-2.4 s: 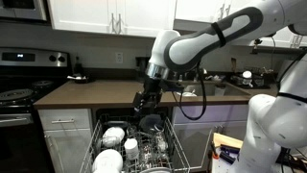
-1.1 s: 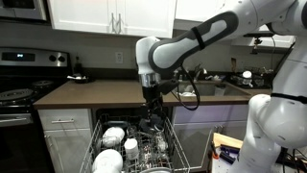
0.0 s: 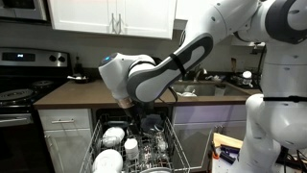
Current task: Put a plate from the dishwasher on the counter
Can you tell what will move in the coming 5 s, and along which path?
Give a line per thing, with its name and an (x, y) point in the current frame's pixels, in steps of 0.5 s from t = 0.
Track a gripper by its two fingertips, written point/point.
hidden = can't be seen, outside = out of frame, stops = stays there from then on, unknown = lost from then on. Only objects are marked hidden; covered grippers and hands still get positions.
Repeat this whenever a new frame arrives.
gripper: (144, 118)/(141, 133) (142, 117)/(139, 133) (135, 125)/(133, 141) (133, 137)/(130, 153) (139, 147)/(135, 163) (145, 151)/(141, 167) (148, 154)/(145, 171) (153, 156)/(150, 171) (153, 154)/(151, 171) (151, 153)/(150, 169) (154, 152)/(153, 168)

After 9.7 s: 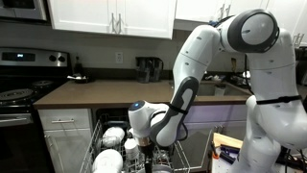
light grey plate: (155, 171) (154, 171) (152, 171) (152, 167) (154, 157) (157, 145) (156, 136) (154, 127) (153, 123) hidden hidden
gripper: (152, 157)/(151, 171) (154, 164)/(154, 170) (153, 166)/(153, 168) (152, 161)/(151, 163) (155, 153)/(155, 156) (157, 139)/(157, 142) (156, 132)/(156, 134) (153, 123)/(153, 126) (153, 116)/(153, 119) (152, 107)/(152, 110) (150, 102)/(150, 105)

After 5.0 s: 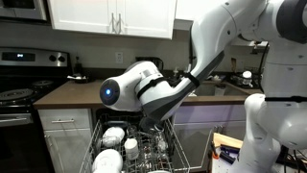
gripper: (150, 102)/(150, 105) (150, 104)/(150, 107) (152, 105)/(152, 107) (154, 102)/(155, 105) (154, 97)/(154, 100) (151, 93)/(151, 96) (151, 94)/(151, 96) (152, 94)/(152, 97) (151, 89)/(151, 91) (146, 88)/(146, 91) (145, 88)/(145, 90)

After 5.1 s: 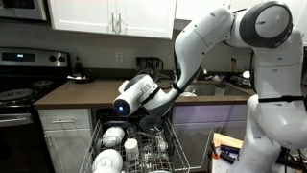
gripper: (145, 88)/(145, 90) (146, 88)/(146, 90) (146, 92)/(146, 94) (145, 91)/(145, 93) (142, 91)/(142, 93) (141, 93)/(141, 95) (141, 94)/(141, 96) (141, 95)/(141, 96) (142, 94)/(142, 96) (144, 92)/(144, 96) (143, 91)/(143, 95)

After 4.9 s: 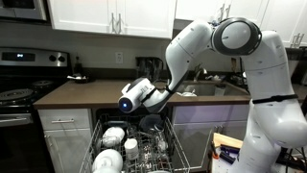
gripper: (143, 91)/(143, 96) (143, 92)/(143, 94) (142, 89)/(142, 98) (141, 88)/(141, 100) (141, 90)/(141, 98) (140, 88)/(140, 100) (140, 90)/(139, 101) (137, 91)/(137, 103) (137, 92)/(138, 103) (139, 93)/(139, 100) (139, 92)/(139, 101)

